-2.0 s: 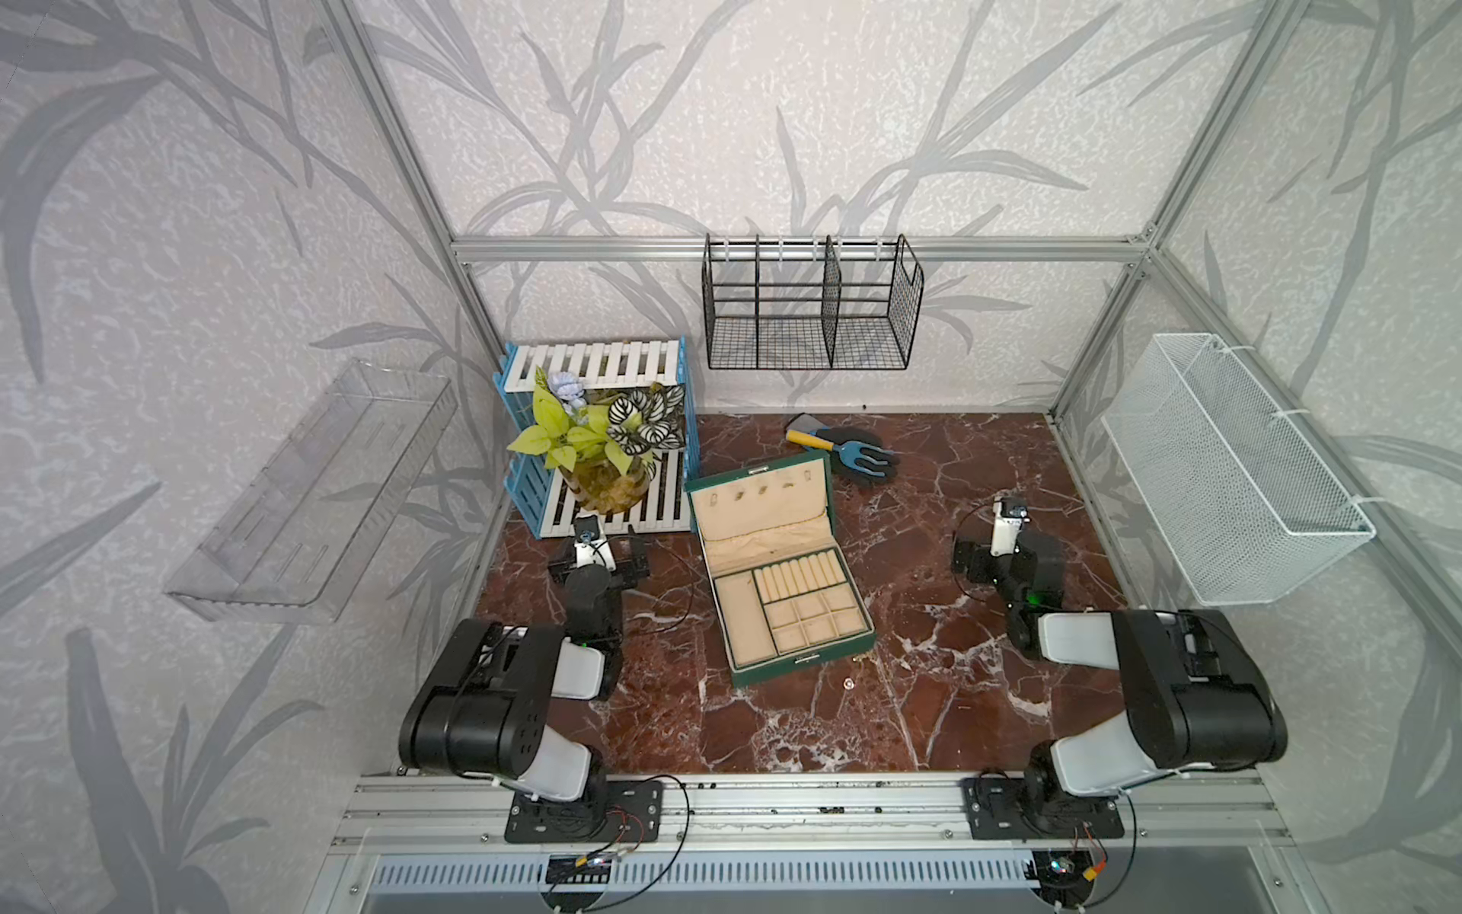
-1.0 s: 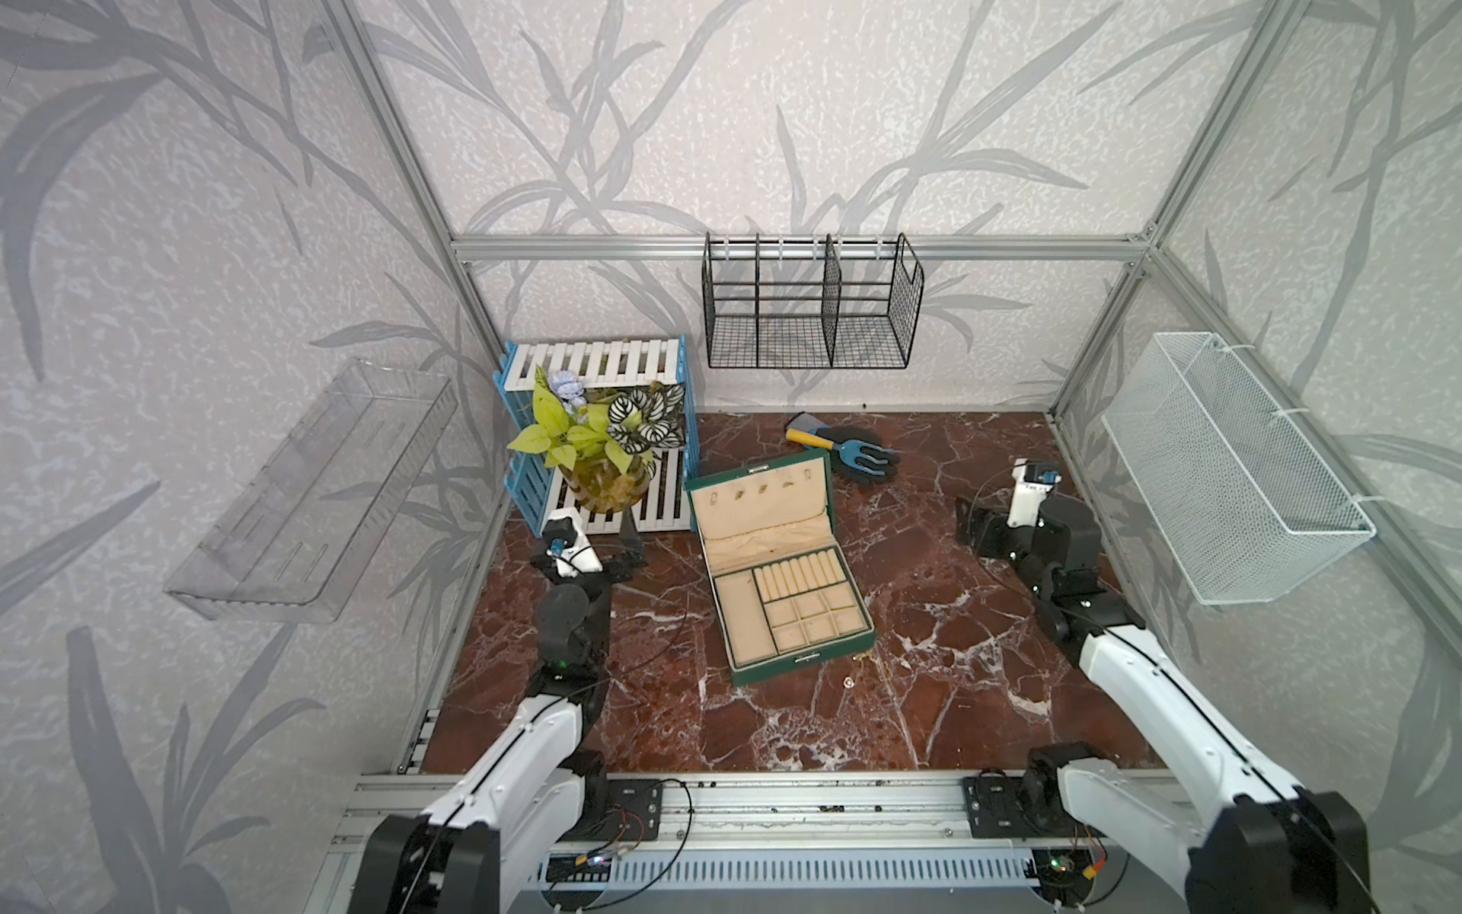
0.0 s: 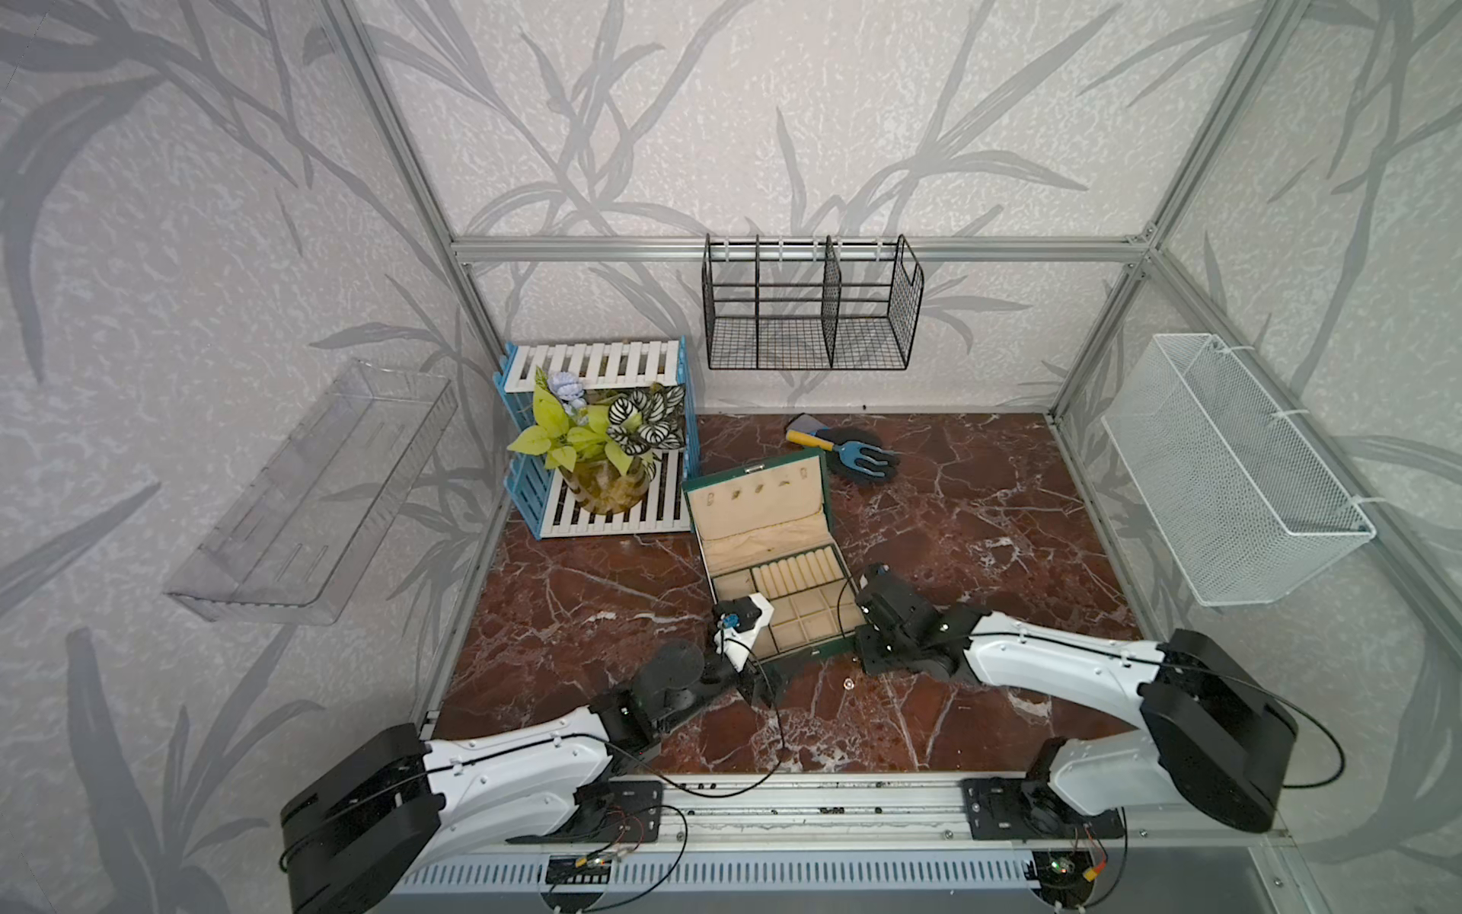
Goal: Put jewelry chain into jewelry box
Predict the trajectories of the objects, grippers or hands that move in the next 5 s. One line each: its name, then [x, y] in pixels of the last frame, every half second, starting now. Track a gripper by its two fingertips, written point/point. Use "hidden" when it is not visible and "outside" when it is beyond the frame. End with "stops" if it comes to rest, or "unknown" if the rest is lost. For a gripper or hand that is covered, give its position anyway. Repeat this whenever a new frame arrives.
robot's left gripper: [770, 605]/[809, 651] [776, 617]/[814, 666] [773, 618]/[811, 668] [771, 616]/[809, 666] [779, 626]/[813, 678] [829, 650]/[849, 692] [858, 653]/[869, 676] [841, 654]/[853, 676] [833, 659]/[846, 681] stops
robot's right gripper: [856, 647]/[880, 643] [850, 650]/[878, 645] [850, 652]/[872, 651] [853, 661]/[861, 660] [873, 662]/[875, 662] [885, 647]/[887, 647] [888, 644]/[889, 644] [877, 665]/[899, 661] stops

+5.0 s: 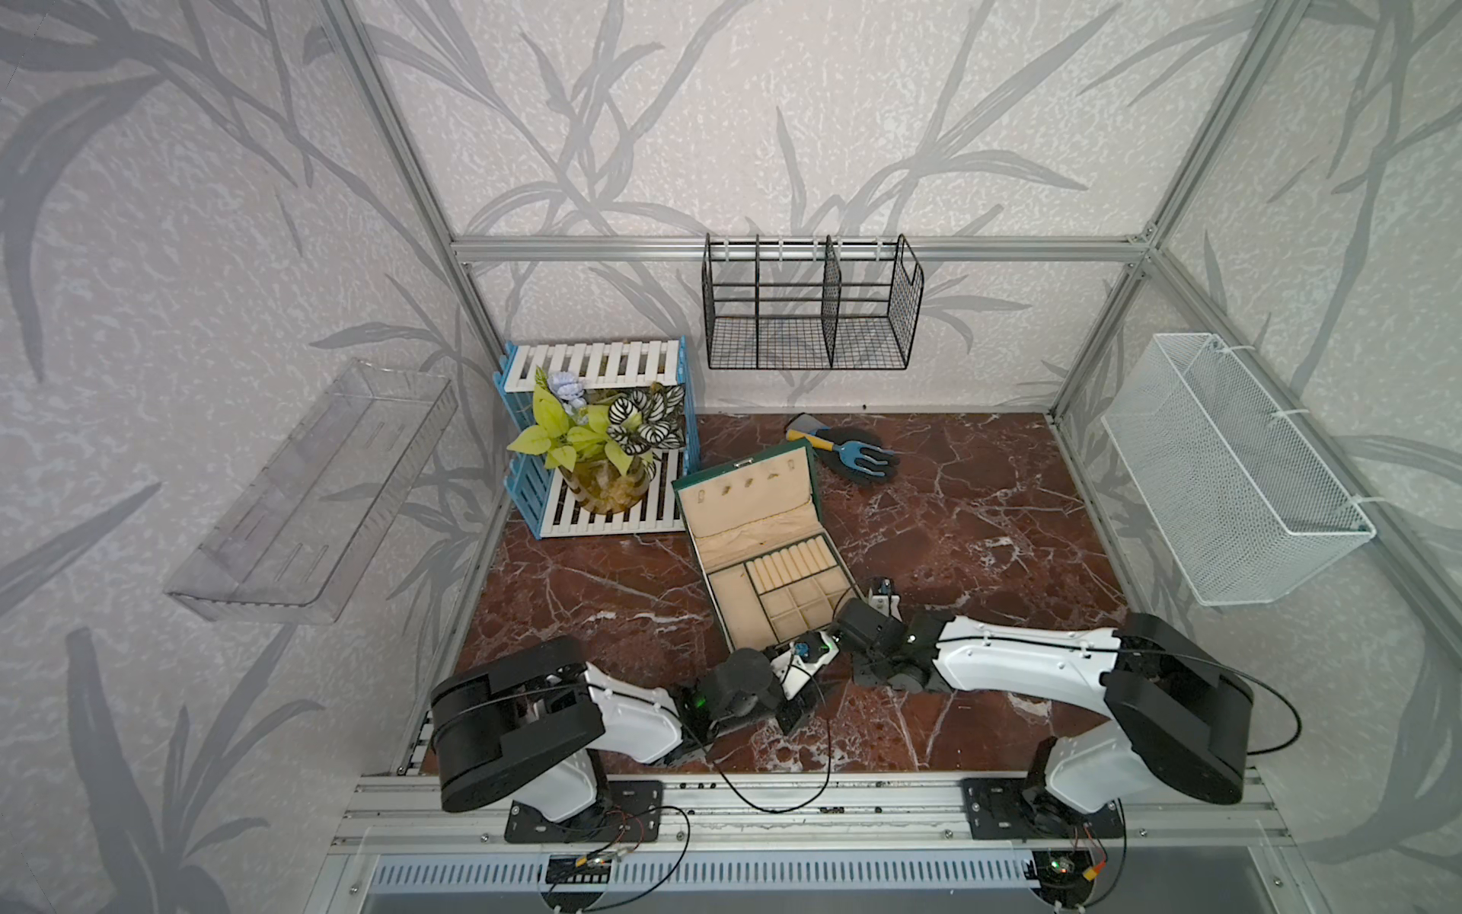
robot's left gripper: [826, 661]/[839, 684] [831, 635]/[847, 660] [853, 615]/[871, 644] [877, 615]/[894, 645] [864, 596]/[877, 627] [872, 602]/[879, 619] [868, 598]/[870, 601] [852, 578]/[854, 581] [865, 583]/[867, 586] [855, 563]/[857, 566] [829, 567]/[832, 568]
robot's right gripper: [874, 659]/[878, 659] [879, 633]/[881, 633] [882, 598]/[884, 598] [880, 587]/[882, 587] [879, 576]/[881, 576] [864, 584]/[865, 583] [858, 588]/[866, 584] [860, 611]/[879, 593] [846, 628]/[854, 593] [841, 633]/[841, 623] [842, 620]/[842, 619]

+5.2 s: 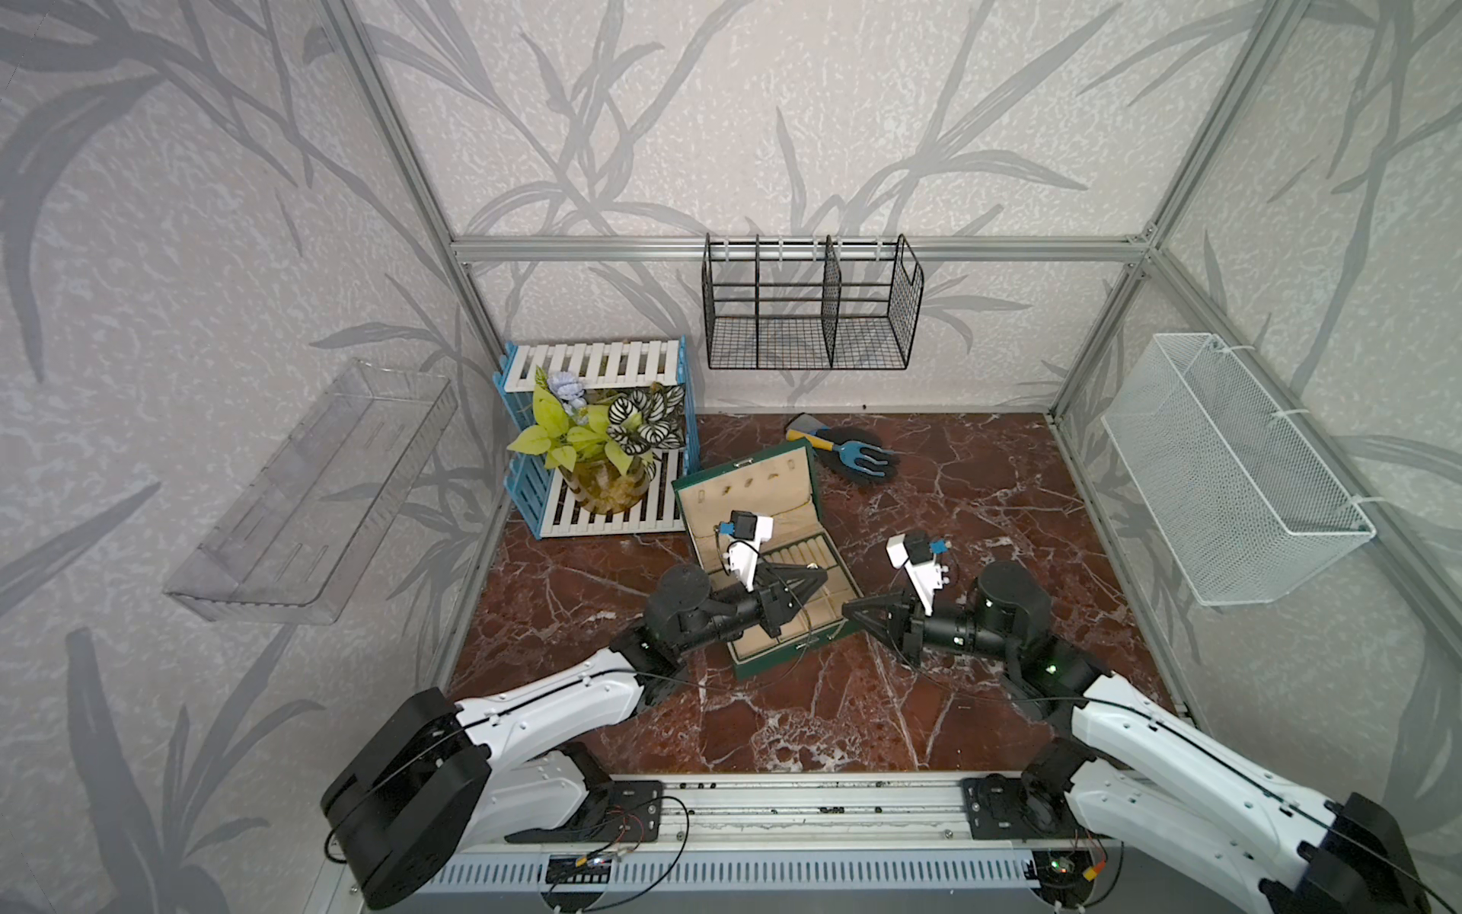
robot's left gripper: [820, 571]/[822, 573] [812, 590]/[814, 591] [795, 595]/[811, 600] [760, 522]/[779, 532] [760, 470]/[775, 483] [747, 482]/[761, 498] [742, 473]/[758, 490] [743, 474]/[756, 488] [753, 477]/[754, 478] [752, 492]/[752, 493] [751, 491]/[756, 499]

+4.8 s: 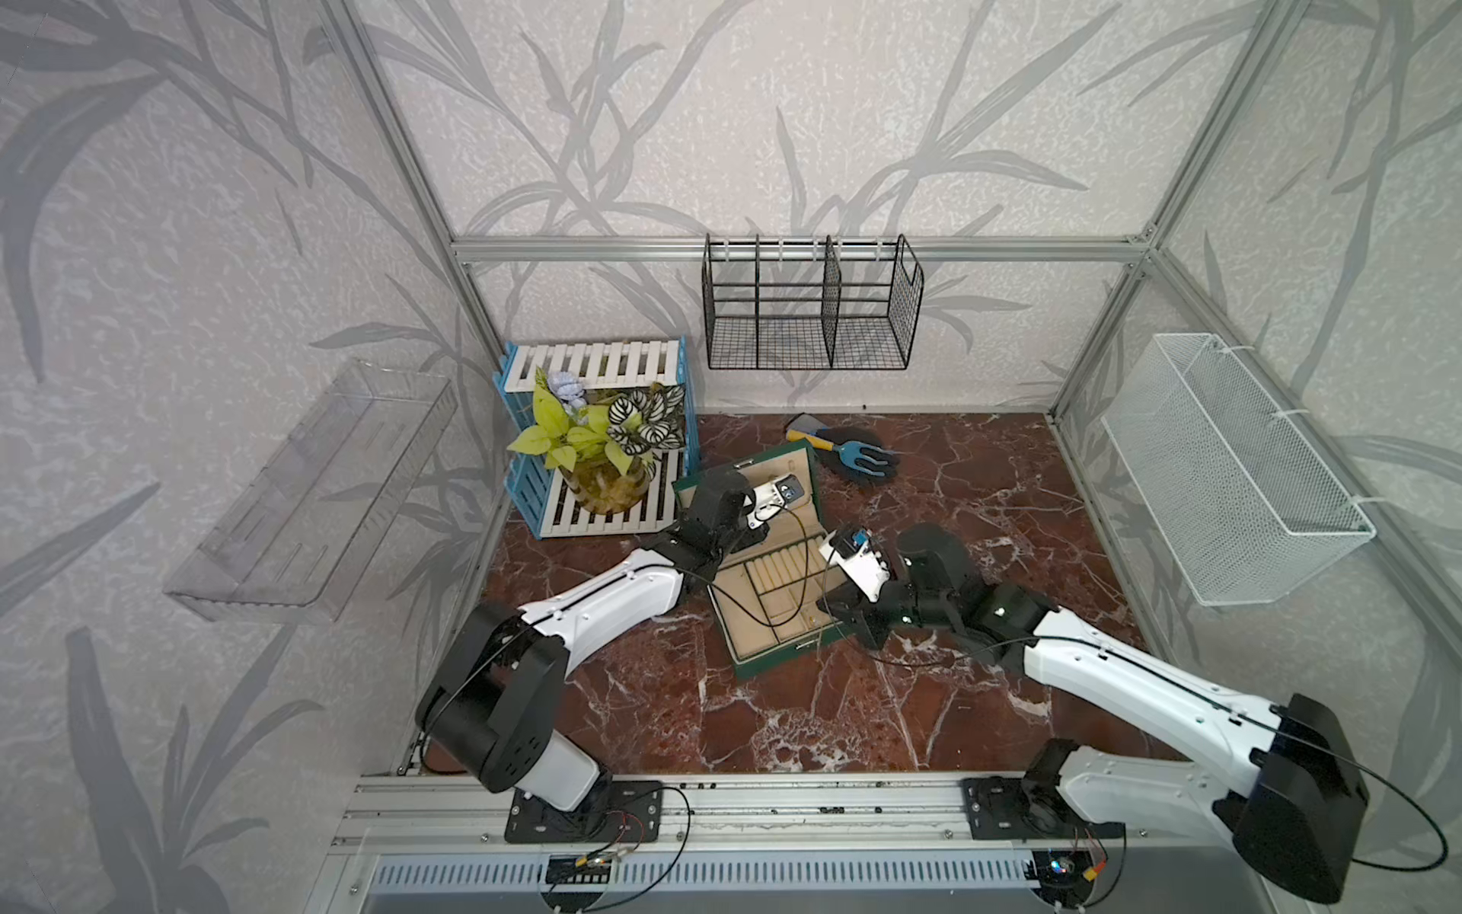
robot's left gripper: [754, 495]/[754, 495] [736, 468]/[759, 490] [712, 506]/[740, 518] [683, 516]/[711, 521] [686, 514]/[714, 520] [690, 517]/[717, 523] [692, 517]/[719, 523] [693, 517]/[720, 524] [704, 459]/[742, 472] [727, 444]/[771, 484] [722, 447]/[760, 490]
robot's right gripper: [818, 605]/[819, 604] [811, 579]/[812, 578] [781, 525]/[782, 523] [756, 501]/[756, 500] [746, 489]/[746, 487] [748, 479]/[748, 477] [749, 473]/[749, 471] [750, 477]/[751, 468] [778, 484]/[787, 461] [809, 564]/[837, 528] [810, 580]/[837, 542]

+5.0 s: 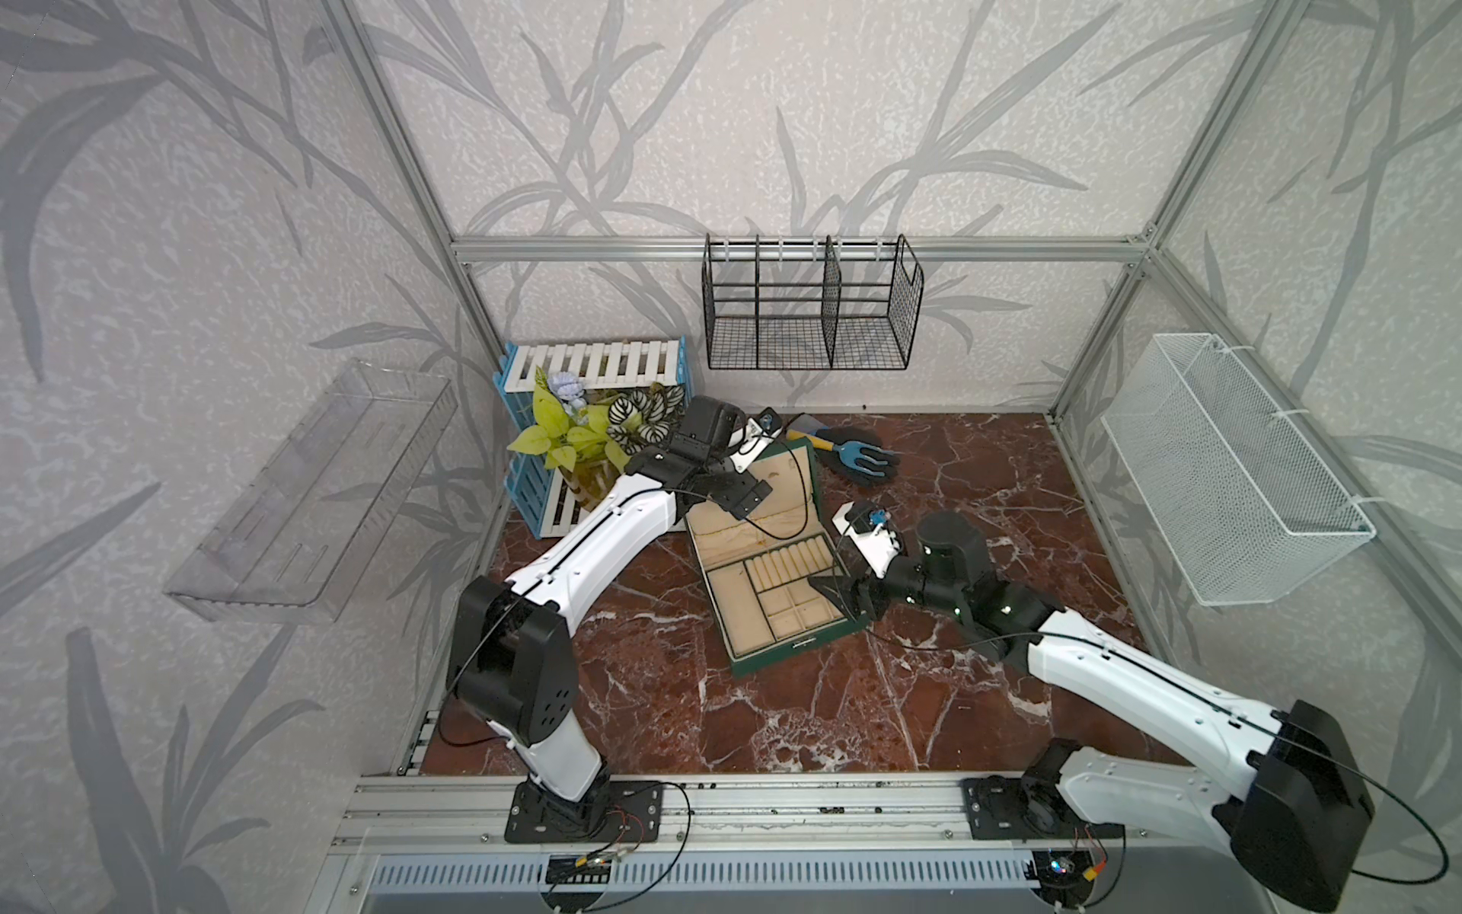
green jewelry box: [770, 558] [770, 558] [770, 558] [793, 573] [816, 588] [836, 597] stops
robot's left gripper: [722, 447]/[760, 490] [731, 452]/[755, 481] [732, 458]/[748, 480] [735, 458]/[748, 475] [768, 470]/[780, 487] [815, 488]/[827, 509] [805, 476]/[831, 517] [810, 467]/[838, 513] [808, 468]/[836, 521] [808, 480]/[826, 515] [808, 490]/[817, 512]
robot's right gripper: [810, 580]/[837, 542] [814, 585]/[842, 546] [818, 585]/[845, 546] [822, 589]/[851, 552] [835, 589]/[867, 553] [848, 584]/[884, 555] [854, 586]/[892, 559] stops

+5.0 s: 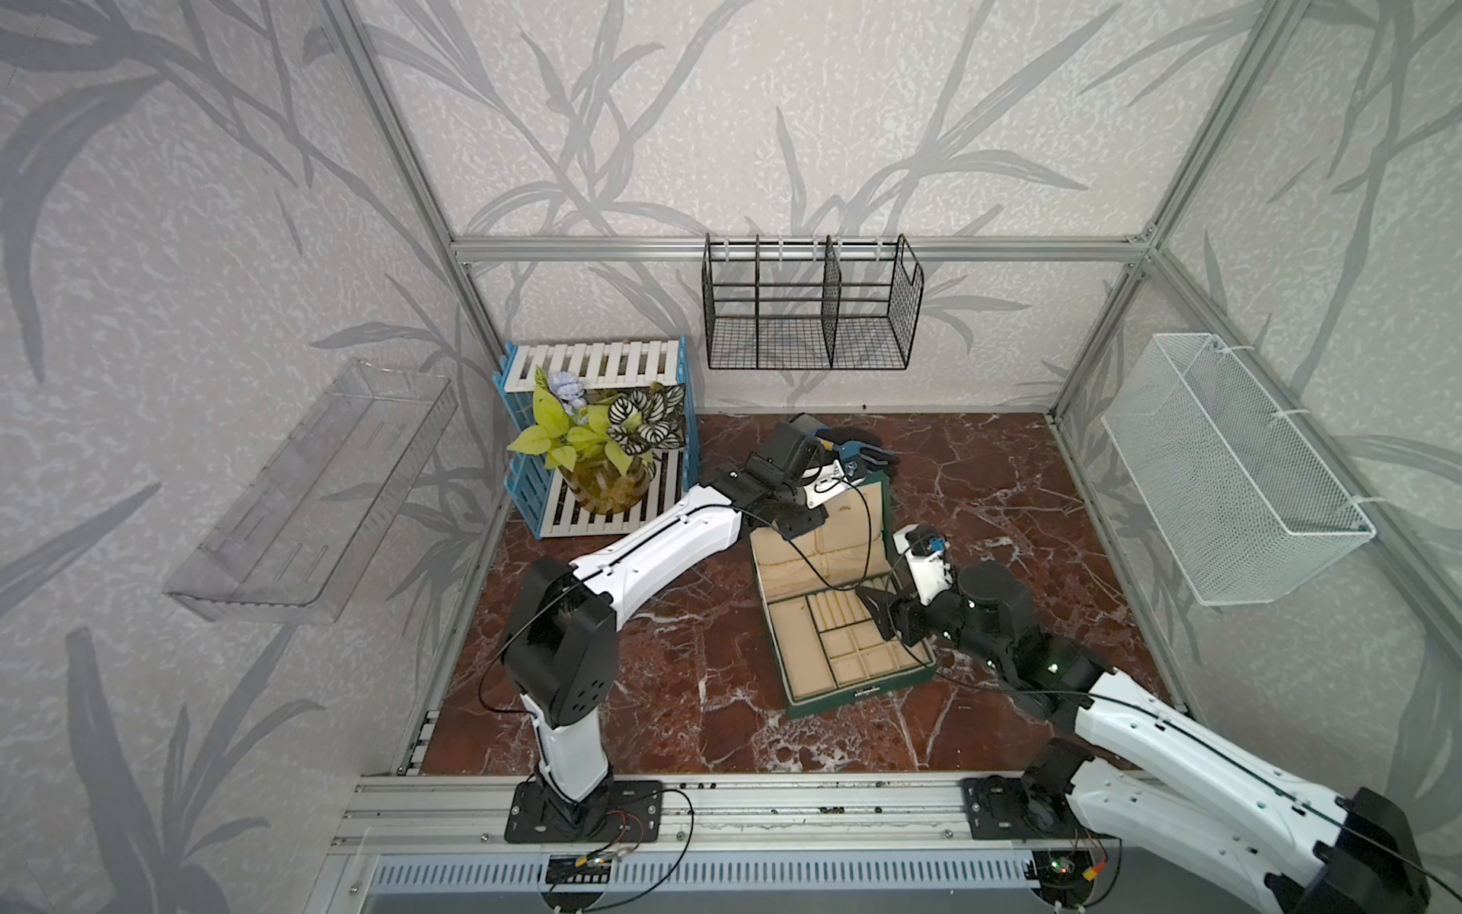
robot's left gripper: [808, 490]/[817, 512] [808, 491]/[815, 507] [806, 490]/[814, 506] [800, 455]/[825, 491] [793, 548]/[807, 568] [782, 555]/[794, 572] [791, 549]/[803, 566] [799, 557]/[810, 574] [805, 561]/[815, 577] [781, 562]/[789, 575] [781, 572]/[782, 572]
robot's right gripper: [857, 589]/[895, 563] [859, 587]/[897, 562] [862, 586]/[902, 561] [864, 587]/[903, 562] [860, 586]/[901, 568] [850, 591]/[889, 575] [850, 590]/[889, 575] [853, 591]/[892, 576] [855, 592]/[894, 576] [852, 594]/[891, 579] [823, 573]/[839, 569]

